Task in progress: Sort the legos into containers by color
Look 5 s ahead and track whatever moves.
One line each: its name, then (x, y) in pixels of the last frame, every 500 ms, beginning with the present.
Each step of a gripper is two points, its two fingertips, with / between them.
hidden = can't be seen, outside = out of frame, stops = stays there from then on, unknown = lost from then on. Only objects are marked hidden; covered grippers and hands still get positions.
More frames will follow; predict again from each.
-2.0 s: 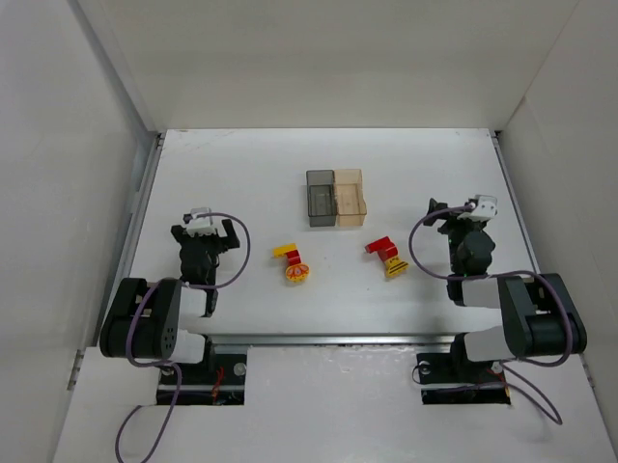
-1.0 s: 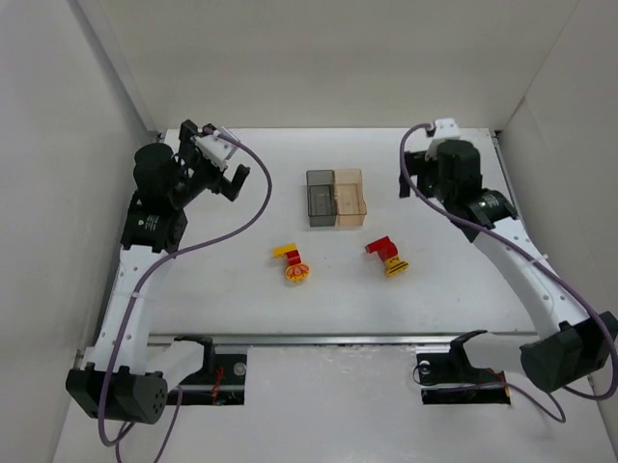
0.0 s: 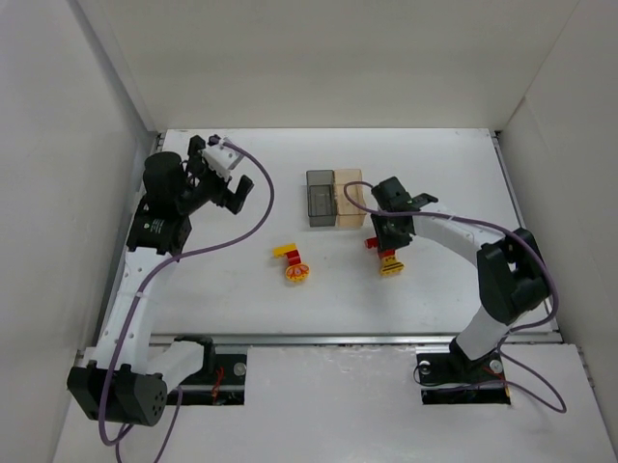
red rectangular brick: (379, 241) (355, 200) (331, 182) hidden hidden (339, 172) (340, 177) (346, 187) (347, 200) hidden hidden
red rounded brick: (385, 250) (359, 209) (332, 194) (335, 202) (332, 198) (347, 214) (387, 210) (399, 206) (406, 198) (392, 189) (389, 190)
red rounded brick: (387, 255) (360, 215) (331, 200) (334, 205) (331, 204) (348, 220) (387, 217) (399, 212) (406, 206) (392, 196) (388, 197)
yellow brick with black stripes: (392, 269) (363, 233) (331, 218) (333, 222) (333, 223) (350, 239) (387, 234) (398, 230) (404, 224) (393, 215) (382, 218)
small yellow brick: (389, 260) (362, 224) (331, 208) (332, 212) (332, 213) (349, 231) (387, 225) (399, 220) (405, 214) (393, 207) (381, 209)
robot's left gripper: (223, 157)/(253, 183) (253, 160)/(274, 192) (321, 155)/(331, 195) (323, 168)/(328, 193) (328, 174)/(330, 185) (330, 171)/(335, 179) (335, 180)/(341, 185) (341, 178)/(353, 190) (344, 173)/(360, 193) (381, 189)/(394, 225) (373, 195)/(393, 228)
robot's right gripper: (383, 251)/(392, 249) (359, 211)/(370, 210) (329, 193)/(340, 193) (329, 197)/(340, 197) (330, 198)/(341, 197) (340, 220)/(351, 219) (392, 211)/(403, 213) (395, 210)/(407, 211) (404, 202)/(417, 204) (385, 191)/(396, 194) (389, 194)/(398, 199)

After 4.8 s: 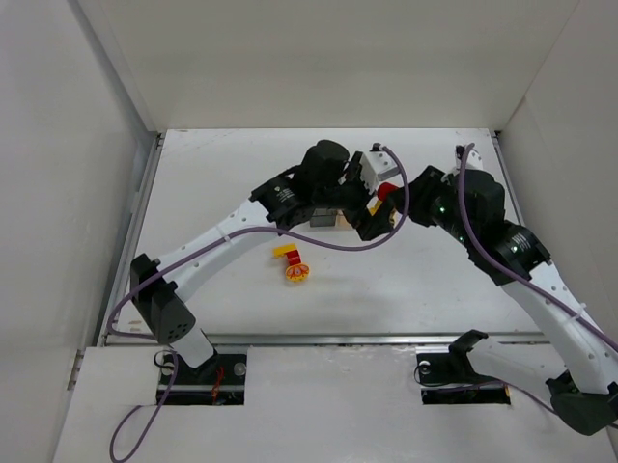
red rounded brick: (388, 189) (390, 192) (389, 198) (398, 203) (402, 207) (402, 211) (401, 216) (399, 219) (400, 215) stops
red rounded brick: (387, 196) (388, 199) (387, 204) (397, 211) (401, 214) (400, 219) (398, 225) (395, 229) (395, 224) stops
yellow brick with black stripes: (383, 216) (380, 220) (376, 225) (345, 265) (338, 281) stops
small yellow brick: (380, 207) (383, 212) (382, 217) hidden hidden hidden hidden (339, 281) stops
robot's left gripper: (375, 195)/(394, 228) (377, 201)/(387, 219) (379, 210)/(384, 222) (345, 259)/(348, 270) (341, 263)/(345, 284) (361, 224)/(364, 248) (388, 200)/(379, 241) (394, 189)/(390, 224) (393, 205)/(382, 245) (394, 199)/(388, 229) (392, 208)/(389, 224)
robot's right gripper: (390, 192)/(400, 197) (386, 199)/(395, 204) (387, 203)/(396, 208) (400, 207)/(411, 212) (401, 212)/(412, 217) (405, 202)/(416, 200) (414, 227)/(422, 209) (396, 234)/(401, 215) (396, 228)/(403, 210) (393, 227)/(400, 209) (393, 226)/(402, 205)

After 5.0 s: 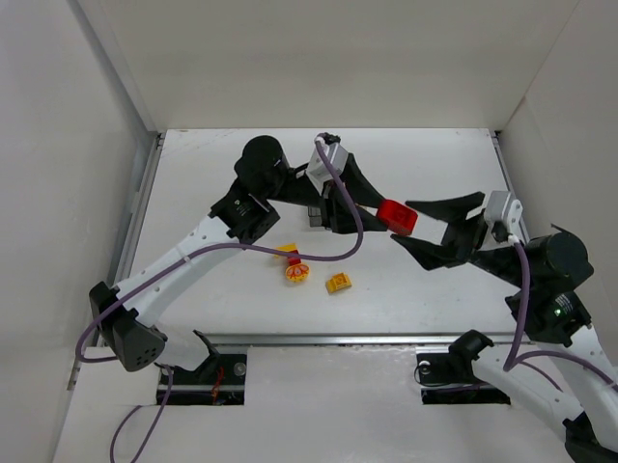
red rounded brick: (399, 214) (393, 206) (391, 206) (391, 213) (392, 219) (392, 226) (404, 213) (388, 175) hidden hidden (355, 204)
red rounded brick: (395, 222) (391, 214) (389, 215) (389, 221) (390, 228) (389, 235) (376, 249) (346, 227) hidden hidden (319, 192)
robot's left gripper: (392, 208)/(389, 224) (384, 204)/(386, 217) (384, 206)/(385, 220) (383, 206)/(384, 220) (385, 219)/(384, 234) (386, 223)/(384, 237) (377, 236)/(376, 250) (345, 217)/(351, 228) (294, 191)/(304, 199) (291, 189)/(301, 196) (309, 188)/(318, 197)
robot's right gripper: (391, 230)/(405, 200) (371, 216)/(388, 187) (384, 222)/(398, 196) (384, 230)/(400, 200) (383, 227)/(392, 208) (385, 230)/(391, 215) (389, 225)/(397, 212) (394, 162)/(407, 157) (360, 174)/(370, 174) (341, 176)/(364, 181) (352, 172)/(380, 158)

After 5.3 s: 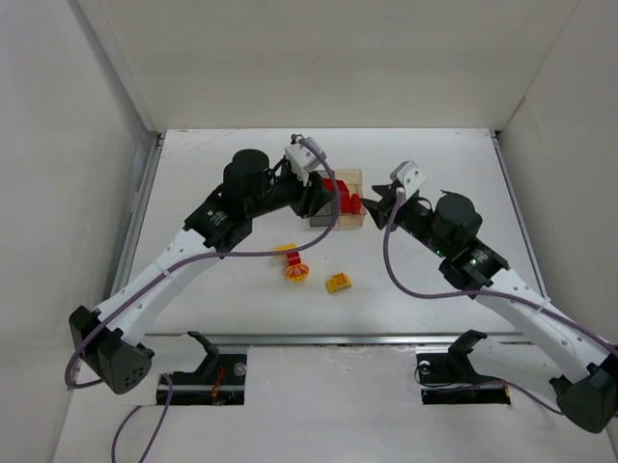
red rounded brick: (333, 187) (355, 199) (362, 206) (358, 199) (356, 178) (350, 178) (348, 185) stops
yellow brick with black stripes: (338, 283) (338, 283) (338, 283) (338, 283) (338, 283) (338, 283) (338, 283) (338, 283) (338, 283) (338, 281) (347, 243)
robot's left gripper: (327, 183)/(335, 193) (354, 197)/(361, 206) (354, 203)/(361, 211) (334, 189)/(360, 211) (286, 182)/(324, 192) (275, 184)/(313, 196) (316, 207)/(335, 240) (349, 269)/(349, 298) (344, 272)/(347, 293) (340, 278)/(341, 288) (344, 240)/(347, 249)
robot's right gripper: (361, 197)/(372, 186) (362, 214)/(385, 191) (354, 213)/(365, 200) (346, 214)/(352, 204) (348, 184)/(355, 181) (343, 180)/(358, 179) (360, 163)/(390, 161) (406, 186)/(440, 187) (416, 197)/(449, 198) (416, 202)/(448, 204) (403, 214)/(436, 204)

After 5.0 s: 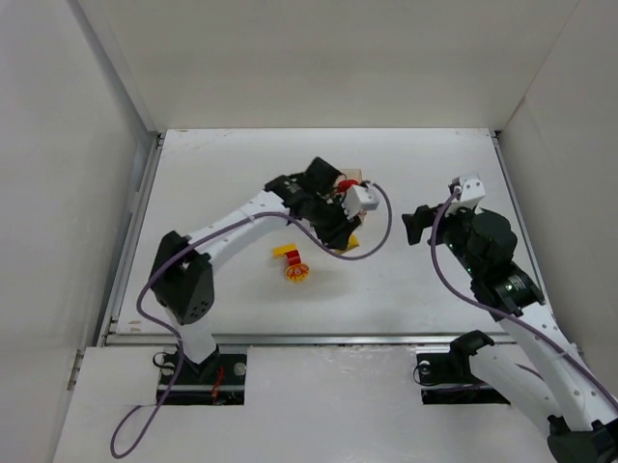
yellow brick with black stripes: (347, 244) (350, 222) (355, 226) (360, 229) (358, 228) (361, 234) (346, 202) hidden (326, 197) (326, 196) hidden
small yellow brick: hidden (341, 221) (347, 225) (350, 228) (350, 227) (349, 229) (318, 225) hidden hidden (323, 201) (320, 209)
robot's left gripper: (344, 239)/(347, 248) (344, 213)/(345, 226) (351, 220)/(350, 233) (354, 223)/(353, 236) (352, 220)/(350, 234) (349, 220)/(348, 234) (304, 215)/(312, 225) (292, 207)/(302, 214) (299, 205)/(308, 213) (318, 179)/(326, 184) (313, 189)/(333, 201)
robot's right gripper: (403, 214)/(436, 204) (370, 247)/(385, 215) (355, 245)/(365, 209) (353, 236)/(358, 213) (351, 233)/(354, 219) (358, 242)/(364, 231) (337, 192)/(347, 186) (318, 185)/(332, 181) (320, 172)/(343, 166) (375, 145)/(402, 145) (377, 155)/(403, 155)

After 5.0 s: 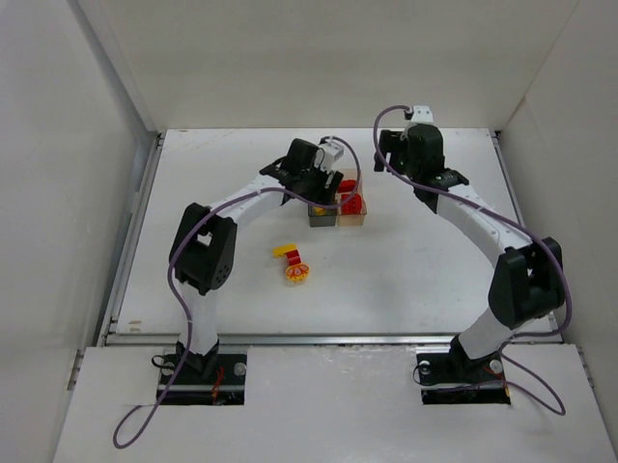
long yellow brick: (284, 250) (284, 250) (284, 250) (284, 250) hidden (316, 206) (321, 181) (318, 171) (318, 171) (318, 171) hidden
red square brick: (294, 258) (294, 258) (294, 258) (294, 258) (301, 251) (321, 215) (329, 189) (327, 179) (327, 179) (336, 184) (351, 193)
round yellow brick with orange pattern: (297, 273) (297, 273) (297, 273) (298, 273) (306, 266) (331, 229) (342, 200) (342, 190) (343, 190) (352, 194) (368, 201)
robot's left gripper: (313, 189)/(333, 201) (293, 183)/(312, 204) (269, 243)/(275, 268) (275, 246)/(281, 265) (282, 253)/(284, 260) (312, 211)/(316, 217) (310, 193)/(316, 199) (308, 182)/(315, 188) (309, 183)/(316, 189) (313, 190)/(320, 195) (303, 195)/(310, 199)
robot's right gripper: (377, 155)/(403, 155) (377, 162)/(404, 159) (352, 195)/(377, 185) (354, 202)/(380, 191) (352, 208)/(377, 196) (359, 232)/(379, 209) (354, 194)/(380, 189) (341, 190)/(360, 197) (339, 188)/(346, 190) (348, 192)/(355, 194) (366, 200)/(374, 202)

